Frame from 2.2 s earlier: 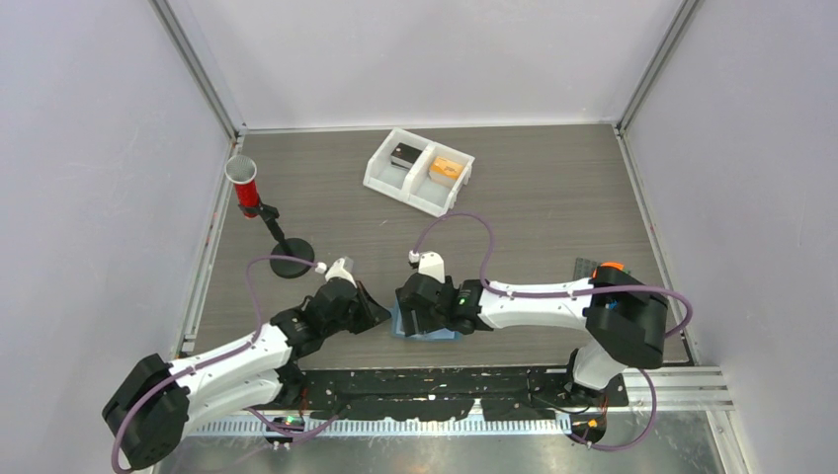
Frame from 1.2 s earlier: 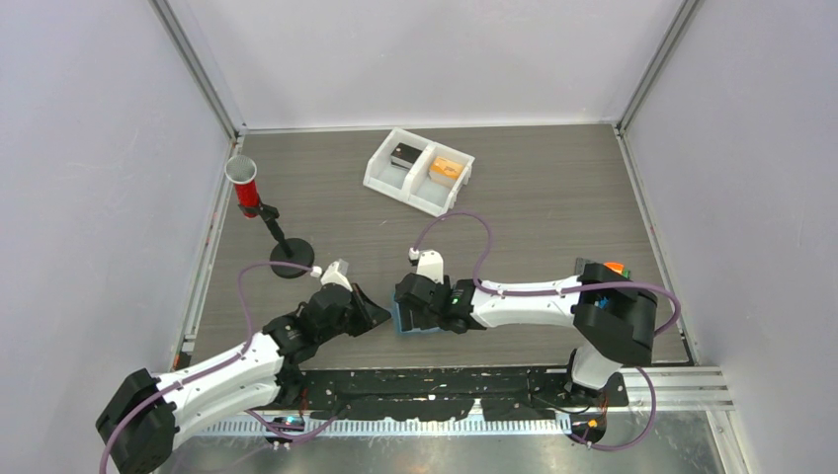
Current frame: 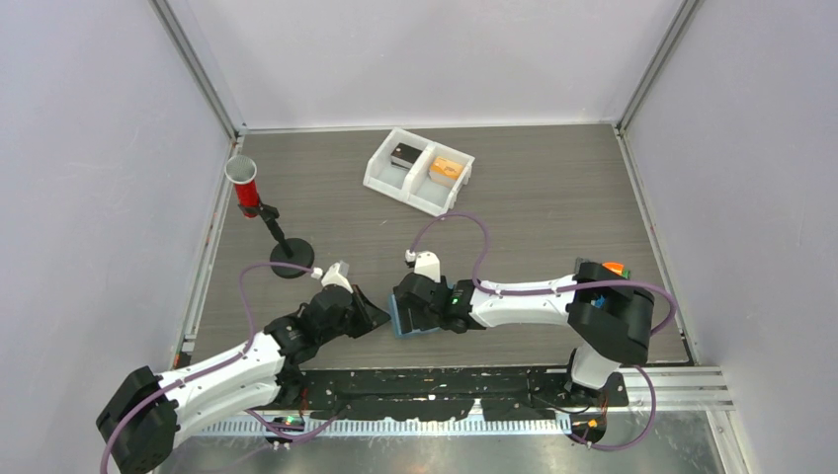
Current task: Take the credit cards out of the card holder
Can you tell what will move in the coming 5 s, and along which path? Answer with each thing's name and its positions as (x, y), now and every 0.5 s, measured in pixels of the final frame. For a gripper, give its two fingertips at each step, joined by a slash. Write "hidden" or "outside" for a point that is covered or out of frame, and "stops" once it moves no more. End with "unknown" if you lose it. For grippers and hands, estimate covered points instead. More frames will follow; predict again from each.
robot's right gripper: (403, 321)/(430, 314) (399, 321)/(426, 314) (406, 319)/(429, 313) (412, 315)/(435, 308) (418, 313)/(444, 305) (417, 313)/(442, 299) (401, 315)/(422, 298) (404, 319)/(424, 301) (401, 324)/(421, 305) stops

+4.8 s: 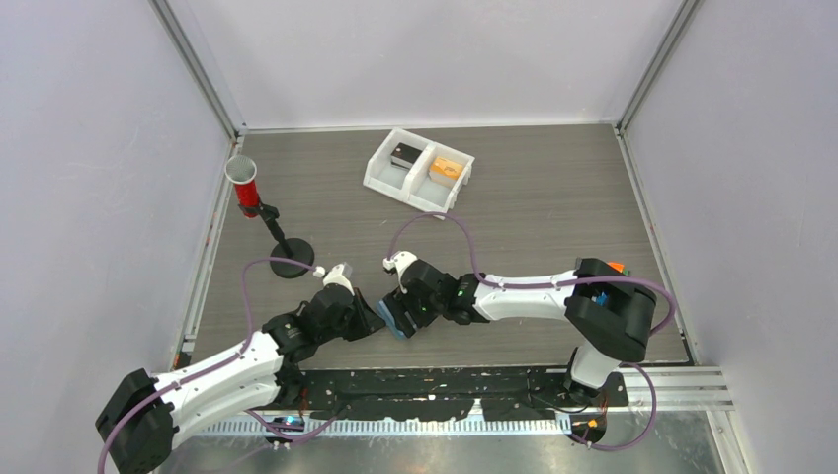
robot's left gripper: (382, 322)/(383, 321) (382, 322)/(383, 321) (382, 319)/(383, 319) (383, 320)/(384, 319) (382, 320)/(383, 320) (364, 308)/(374, 305) (379, 302)/(391, 298) (393, 299)/(403, 295) (394, 296)/(403, 293) (398, 293)/(404, 290) (402, 293)/(402, 293)
robot's right gripper: (398, 325)/(418, 307) (401, 321)/(420, 305) (405, 314)/(424, 299) (409, 309)/(430, 293) (421, 290)/(443, 278) (435, 283)/(451, 275) (414, 287)/(423, 283) (429, 296)/(436, 293) stops

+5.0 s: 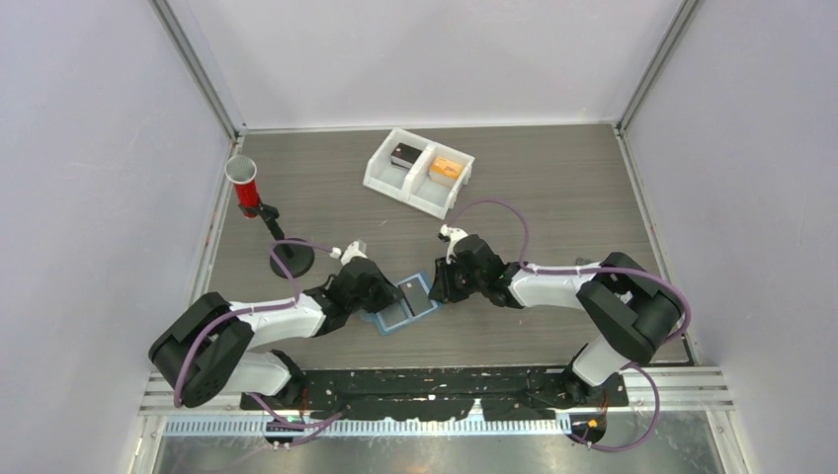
black credit card: (415, 296) (413, 301) (410, 304) (409, 305) (409, 306) (408, 305) (394, 306) (397, 295) (407, 287) (412, 288) (419, 307)
robot's left gripper: (401, 293)/(402, 293) (398, 297)/(399, 297) (396, 298)/(396, 298) (395, 298)/(395, 298) (397, 299)/(400, 297) (399, 300)/(401, 299) (386, 299)/(386, 299) (383, 288)/(384, 288) (398, 279)/(398, 279) (402, 279)/(403, 279) (393, 286)/(402, 289)
robot's right gripper: (430, 296)/(436, 294) (439, 299)/(446, 297) (422, 290)/(431, 287) (414, 299)/(421, 297) (413, 299)/(417, 297) (413, 299)/(417, 297) (414, 297)/(418, 296) (418, 291)/(429, 286) (417, 303)/(428, 290) (421, 302)/(422, 300) (430, 321)/(430, 320)

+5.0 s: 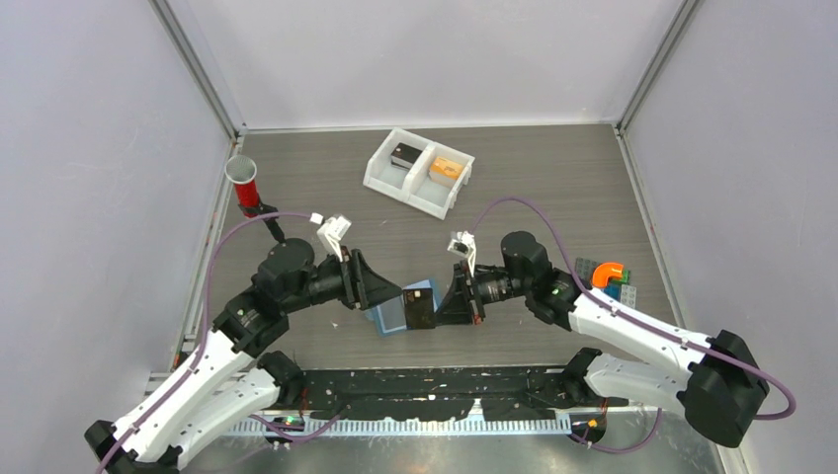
black credit card: (419, 308) (416, 326) (416, 328) (420, 304) (425, 235) (424, 166) (418, 127) (407, 137) (408, 145) stops
robot's left gripper: (393, 286)/(402, 289) (399, 303)/(404, 306) (400, 311)/(403, 314) (401, 304)/(401, 304) (418, 219)/(419, 219) (416, 158)/(416, 157) (408, 122)/(408, 122) (397, 131)/(398, 131) (399, 142)/(399, 141) (398, 141)/(403, 139) (398, 142)/(407, 139)
robot's right gripper: (431, 322)/(431, 321) (429, 339)/(429, 338) (429, 341)/(429, 340) (427, 339)/(430, 323) (453, 301)/(470, 279) (468, 290)/(491, 274) (457, 288)/(484, 274) (452, 284)/(480, 271) (451, 283)/(479, 269) (447, 281)/(476, 268) (450, 276)/(480, 264)

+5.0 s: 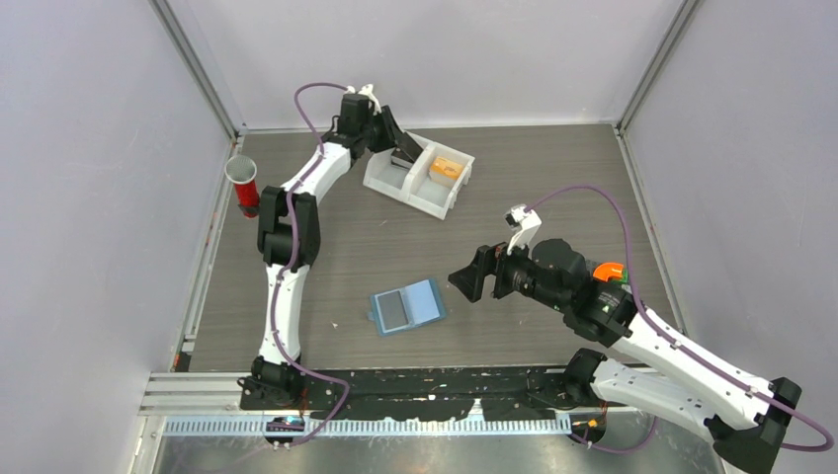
robot's left gripper: (398, 142)/(407, 139) (403, 135)/(413, 132) (407, 167)/(417, 164) (377, 250)/(391, 250) (361, 309)/(376, 308) (372, 311)/(378, 310) (384, 316)/(385, 316) (383, 317)/(384, 317) (378, 318)/(379, 318) stops
robot's right gripper: (450, 276)/(480, 264) (455, 270)/(486, 260) (454, 276)/(485, 267) (455, 288)/(478, 281) (454, 292)/(478, 286) (449, 294)/(473, 289) (416, 303)/(439, 295) (398, 318)/(421, 304) (397, 318)/(420, 303) (400, 317)/(421, 304) (402, 321)/(426, 308)

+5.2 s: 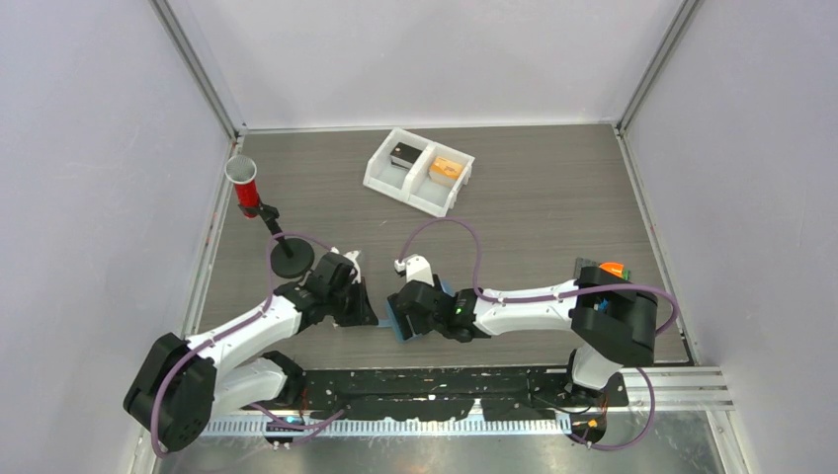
robot's right gripper: (402, 321)/(428, 308) (404, 318)/(427, 306) (407, 315)/(431, 304) (412, 315)/(435, 303) (415, 314)/(439, 303) (417, 313)/(432, 305) (413, 316)/(426, 309) (410, 316)/(428, 307) (400, 315)/(421, 306) (397, 319)/(421, 308) (409, 314)/(423, 308)

